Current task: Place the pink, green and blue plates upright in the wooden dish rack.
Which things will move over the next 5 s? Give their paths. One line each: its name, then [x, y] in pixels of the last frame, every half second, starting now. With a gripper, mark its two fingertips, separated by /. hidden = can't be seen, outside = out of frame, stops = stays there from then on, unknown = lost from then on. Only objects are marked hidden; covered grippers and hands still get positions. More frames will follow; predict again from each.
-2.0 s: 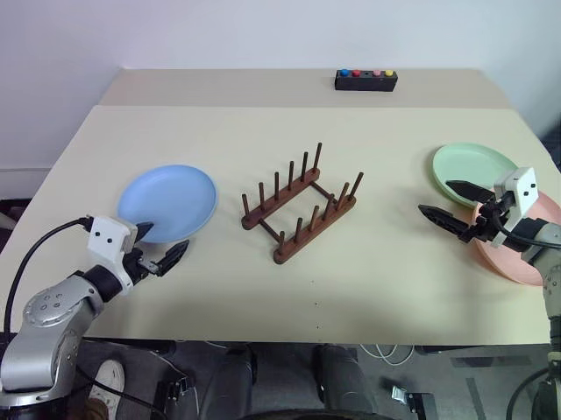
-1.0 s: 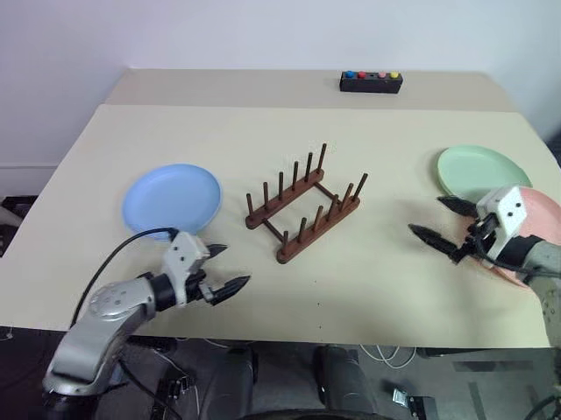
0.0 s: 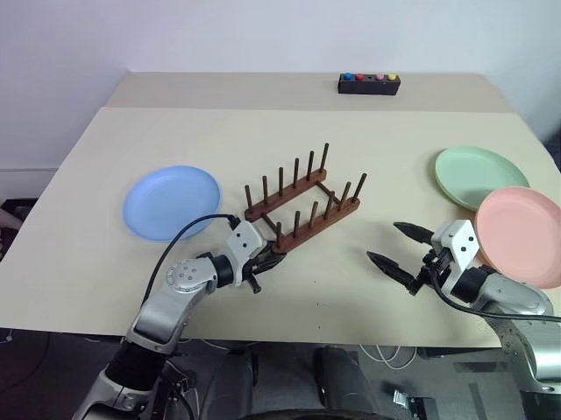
wooden dish rack: [304, 204] [335, 206] [349, 210] [349, 210] [349, 210] [349, 202] [348, 195] stops
left gripper: [282, 249]/[287, 255] [294, 235]/[299, 247] [299, 228]/[302, 250] [288, 227]/[294, 253] [296, 247]/[300, 254] [299, 236]/[301, 239] [300, 230]/[302, 233] [299, 228]/[302, 231] [298, 226]/[301, 229] [298, 243]/[301, 247] [326, 253]/[329, 257]
right gripper: [366, 252]/[393, 223] [391, 255]/[421, 229] [401, 255]/[434, 229] [397, 255]/[422, 235] [389, 253]/[396, 246] [386, 240]/[390, 237] [389, 230]/[393, 227] [389, 229]/[393, 226] [388, 231]/[392, 228] [430, 222]/[446, 209] [460, 245]/[503, 228]

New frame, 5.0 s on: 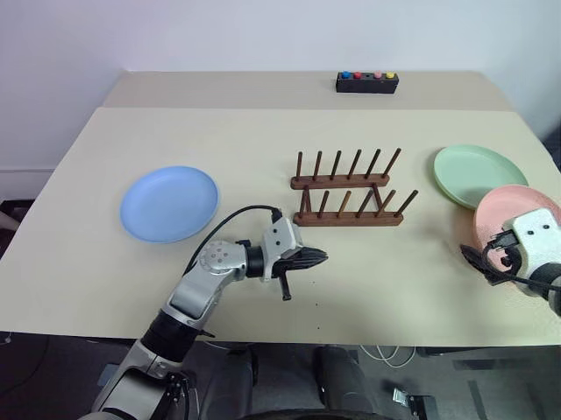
pink plate: [529, 236] [523, 231] [538, 199] [457, 89] [409, 102] [410, 119] [415, 149] [412, 162] stops
green plate: [482, 178] [485, 176] [478, 178] [483, 179] [483, 179] [483, 179] [483, 179] [483, 179] [483, 179] [487, 179] [515, 149]
left gripper: [326, 253]/[329, 257] [325, 252]/[328, 256] [325, 251]/[328, 255] [316, 223]/[319, 227] [316, 225]/[317, 228] stops
right gripper: [460, 245]/[503, 228] [491, 237]/[496, 232] [500, 214]/[505, 209] [430, 123]/[444, 117] [411, 122]/[426, 117] [414, 133]/[432, 129] [426, 133]/[457, 129] [480, 94]/[508, 90] [478, 184]/[525, 165] [447, 207]/[482, 190] [489, 169]/[495, 165]

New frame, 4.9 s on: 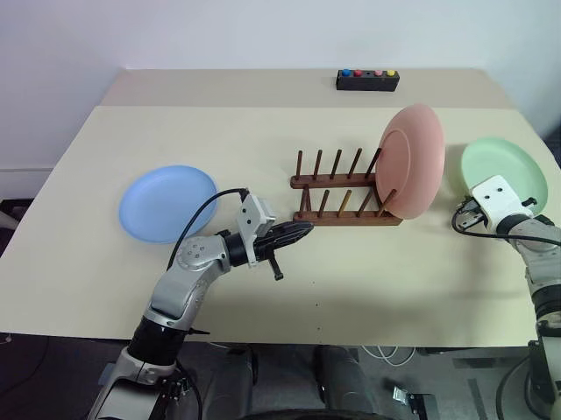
green plate: [504, 178] [559, 35] [437, 23] [378, 108] [373, 116] [372, 130] [368, 158] stops
blue plate: [169, 203] [169, 203] [169, 203] [169, 203] [169, 203] [169, 203] [169, 203] [169, 203] [169, 203] [169, 203] [182, 186]
left gripper: [312, 223]/[314, 227] [311, 225]/[313, 228] [307, 221]/[309, 225] [294, 217]/[297, 220] [288, 216]/[291, 220] [287, 216]/[290, 220] [286, 216]/[289, 220] [288, 217]/[289, 220] [152, 182]/[183, 181] [97, 192]/[138, 190] [127, 182]/[139, 180]
right gripper: [480, 192]/[486, 188] [524, 77]/[533, 72] [421, 36]/[451, 34] [379, 122]/[405, 122] [374, 125]/[399, 125] [375, 128]/[398, 128] [374, 130]/[395, 126] [384, 122]/[404, 112] [323, 171]/[338, 142] [294, 196]/[307, 159] [296, 196]/[309, 160]

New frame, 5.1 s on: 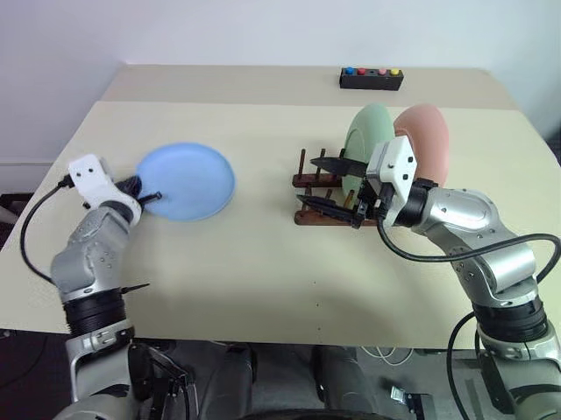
blue plate: [185, 181] [221, 97] [254, 80] [267, 80] [274, 70] [283, 37] [291, 67] [304, 89] [313, 111] [314, 138] [321, 152]
left gripper: [135, 178]/[139, 176] [156, 82]/[162, 81] [185, 60]/[191, 59] [199, 56]/[205, 54] [142, 50]/[181, 40] [74, 78]/[123, 60] [146, 120]/[192, 122] [199, 173]/[233, 188] [232, 205]/[259, 229] stops
right gripper: [296, 195]/[309, 160] [274, 154]/[290, 115] [263, 175]/[270, 140] [268, 165]/[267, 152] [266, 145]/[265, 137] [264, 93]/[272, 85] [288, 97]/[304, 90] [304, 100]/[321, 97] [314, 102]/[331, 101] [314, 98]/[328, 98] [332, 84]/[343, 83]

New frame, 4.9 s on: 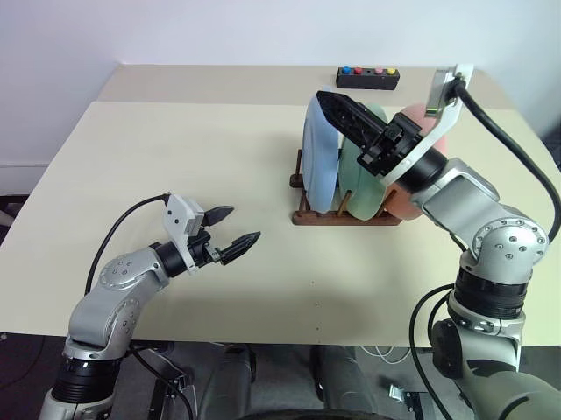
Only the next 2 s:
left gripper: [234, 207]/[261, 232] [232, 206]/[260, 230] [221, 201]/[250, 222] [189, 198]/[222, 212] [161, 192]/[198, 201]
right gripper: [316, 92]/[328, 92] [394, 55]/[405, 50] [485, 45]/[494, 39] [487, 128]/[494, 123] [487, 195]/[493, 192]

